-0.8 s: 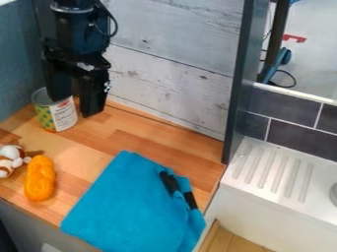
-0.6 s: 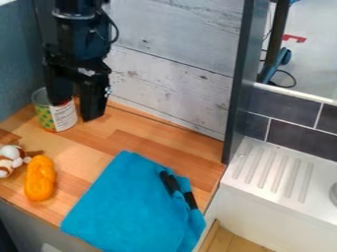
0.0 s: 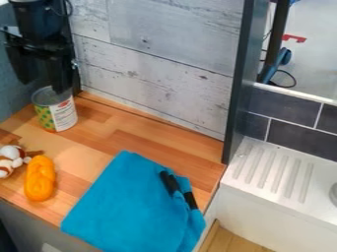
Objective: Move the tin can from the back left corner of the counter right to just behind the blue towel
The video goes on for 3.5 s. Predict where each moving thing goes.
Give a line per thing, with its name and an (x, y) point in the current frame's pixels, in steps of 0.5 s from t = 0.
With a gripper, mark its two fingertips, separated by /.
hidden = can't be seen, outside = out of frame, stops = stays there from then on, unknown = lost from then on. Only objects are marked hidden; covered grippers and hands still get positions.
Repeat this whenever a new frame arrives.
tin can: (55, 109) (55, 109) (55, 109) (55, 109) (57, 109) (65, 115) (104, 124) (121, 127)
black robot gripper: (28, 82)/(60, 92) (1, 68)/(31, 79) (6, 77)/(35, 85) (11, 85)/(40, 91) (22, 95)/(50, 98) (38, 108)/(66, 109) (81, 106)/(106, 110) (80, 81)/(108, 91)

